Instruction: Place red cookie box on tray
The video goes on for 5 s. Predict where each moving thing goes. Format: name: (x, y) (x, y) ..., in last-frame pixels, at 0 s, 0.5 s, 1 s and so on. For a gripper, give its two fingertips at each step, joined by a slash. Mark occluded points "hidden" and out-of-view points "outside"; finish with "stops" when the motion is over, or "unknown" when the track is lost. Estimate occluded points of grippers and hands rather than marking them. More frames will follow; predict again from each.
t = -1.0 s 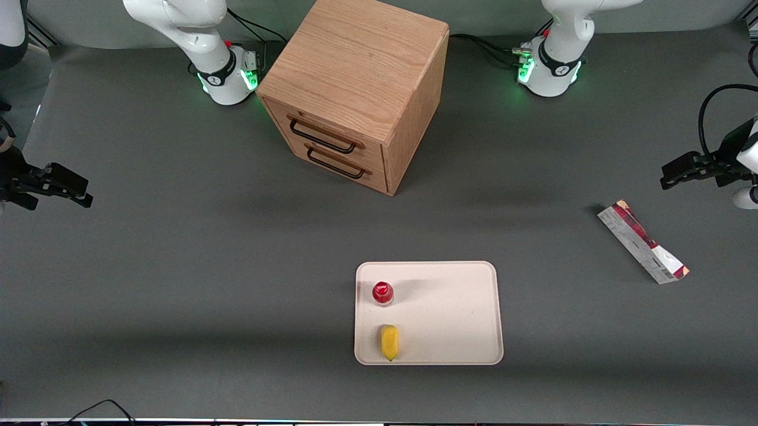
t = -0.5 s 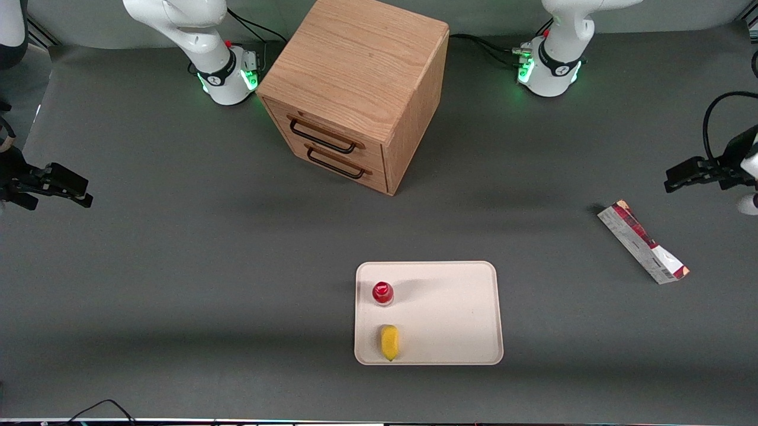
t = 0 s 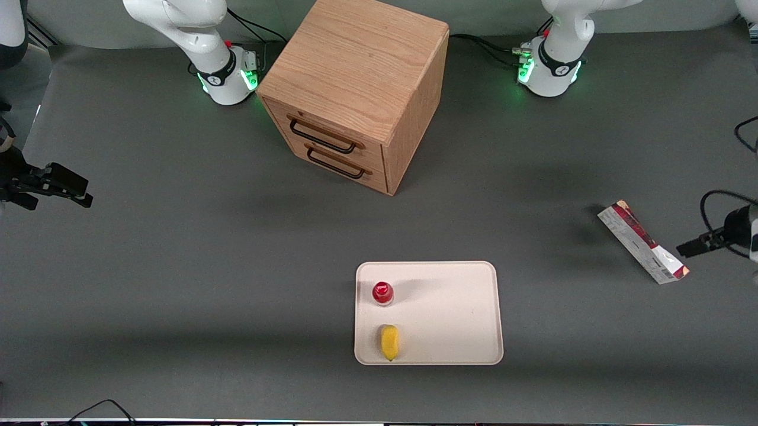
red cookie box: (643, 241) (643, 241) (643, 241) (643, 243) (659, 258) (623, 275) (547, 293) (507, 303) (493, 308) (484, 311) (484, 311)
gripper: (681, 250)/(720, 235) (658, 269)/(686, 248) (637, 258)/(659, 238) (638, 248)/(643, 243) (659, 259)/(661, 258) (642, 272)/(645, 271) (552, 301)/(555, 301) (493, 307)/(496, 307) (480, 313)/(482, 313) (479, 316)/(493, 318) (517, 327)/(556, 327)

